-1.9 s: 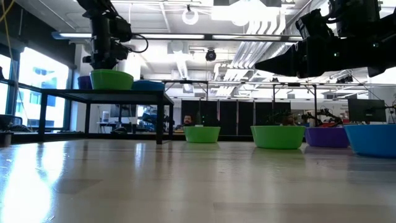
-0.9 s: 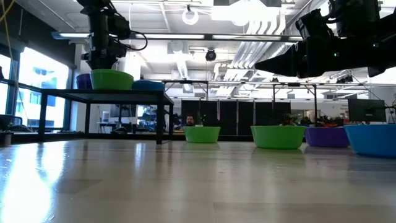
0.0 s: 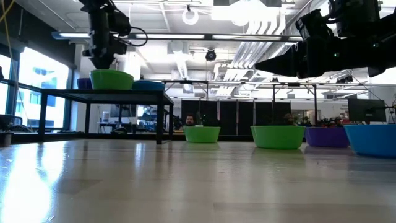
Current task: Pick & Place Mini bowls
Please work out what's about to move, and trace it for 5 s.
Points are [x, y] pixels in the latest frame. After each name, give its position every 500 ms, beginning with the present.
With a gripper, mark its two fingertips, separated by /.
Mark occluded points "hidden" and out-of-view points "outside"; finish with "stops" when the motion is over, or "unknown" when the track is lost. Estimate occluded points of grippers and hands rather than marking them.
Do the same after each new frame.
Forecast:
robot's left gripper: [105, 79]/[105, 79] [109, 87]/[109, 87] [108, 87]/[108, 87] [111, 86]/[111, 86] [112, 80]/[112, 80] [120, 52]/[120, 52] [141, 55]/[141, 55] [141, 51]/[141, 51] [139, 51]/[139, 51] [138, 55]/[138, 55] [138, 57]/[138, 57]
robot's right gripper: [256, 66]/[256, 66] [256, 66]/[256, 66] [256, 66]/[256, 66] [256, 66]/[256, 66] [256, 66]/[256, 66] [256, 66]/[256, 66] [255, 62]/[255, 62] [259, 73]/[260, 74] [307, 95]/[315, 97] [309, 117]/[315, 115] [308, 130]/[314, 128]

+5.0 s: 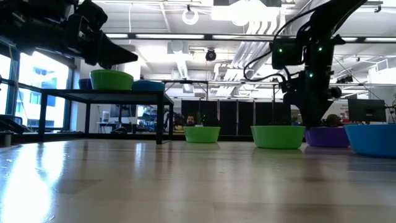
purple mini bowl: [328, 137] [328, 137] [301, 105] [262, 82] [190, 94] [183, 110] [177, 126] [173, 136] stops
robot's left gripper: [138, 57]/[138, 57] [137, 57]/[137, 57] [137, 58]/[137, 58] [138, 59]/[138, 59] [137, 60]/[137, 60] [137, 62]/[137, 62] [135, 66]/[135, 66] [139, 62]/[139, 62] [149, 68]/[149, 68] [154, 78]/[153, 78] [153, 108]/[146, 107]
robot's right gripper: [308, 130]/[314, 128] [316, 143]/[317, 142] [311, 124]/[311, 124] [252, 66]/[252, 66] [185, 97]/[185, 97] [178, 130]/[178, 129] [193, 98]/[191, 97] [226, 68]/[226, 68] [258, 56]/[258, 56] stops

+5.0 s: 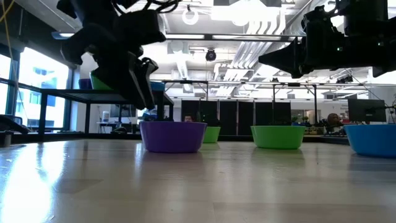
purple mini bowl: [173, 136] [173, 136] [172, 135] [164, 109] [158, 60] [137, 34] [110, 49] [101, 66] [98, 74] [97, 78] [97, 80]
robot's left gripper: [153, 108]/[144, 109] [160, 110]/[149, 111] [160, 131]/[150, 138] [156, 132]/[155, 133] [160, 53]/[159, 53] [146, 27]/[146, 27] [121, 50]/[121, 50] [113, 69]/[113, 69] [109, 79]/[109, 79] [107, 82]/[109, 82] [108, 74]/[113, 74]

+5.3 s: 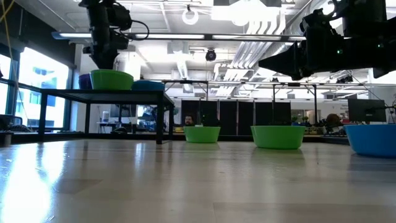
green mini bowl: [278, 137] [278, 137] [278, 137] [278, 137] [278, 137] [278, 137] [278, 137] [274, 136] [264, 126] [246, 104] [176, 120]
robot's left gripper: [107, 75]/[110, 75] [108, 77]/[108, 77] [104, 60]/[107, 60] [131, 34]/[131, 34] [148, 48]/[148, 48] [154, 38]/[154, 38] [149, 51]/[149, 51] [148, 54]/[148, 54] [148, 51]/[148, 51] [125, 32]/[124, 32] [121, 44]/[121, 43]
robot's right gripper: [259, 63]/[259, 63] [259, 63]/[259, 63] [259, 63]/[259, 63] [259, 63]/[259, 63] [259, 65]/[259, 65] [266, 94]/[267, 95] [285, 111]/[294, 115] [288, 131]/[292, 133] [285, 135]/[287, 136] [262, 111]/[262, 111] [190, 116]/[190, 116]

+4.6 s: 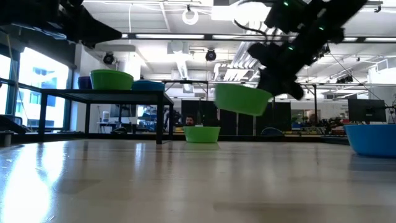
green mini bowl: [243, 100] [170, 122] [152, 133] [152, 136] [152, 136] [152, 136] [152, 136] [152, 136] [147, 123] [135, 91] [123, 60]
robot's left gripper: [122, 33]/[122, 33] [120, 46]/[120, 45] [118, 47]/[118, 47] [131, 63]/[130, 63] [137, 59]/[137, 59] [159, 59]/[159, 59] [137, 84]/[135, 81] [141, 119]/[131, 121] [144, 131]/[140, 132] [145, 89]/[145, 89] [135, 38]/[135, 38]
robot's right gripper: [251, 104]/[252, 104] [178, 119]/[178, 120] [164, 123]/[167, 124] [172, 98]/[172, 99] [227, 75]/[227, 75] [253, 65]/[253, 65] [255, 67]/[255, 67] [255, 69]/[255, 70] stops

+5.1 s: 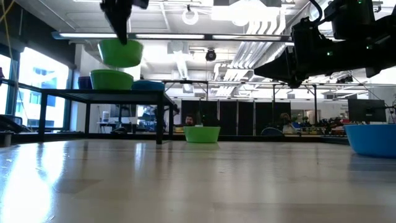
green mini bowl: [121, 53] [112, 67] [111, 75] stops
robot's left gripper: [126, 45]/[126, 45] [118, 62]/[118, 62] [116, 71]/[116, 71] [115, 65]/[116, 64] [138, 42]/[138, 41] [148, 55]/[148, 55] [102, 38]/[101, 38] [30, 44]/[29, 43] outside outside outside

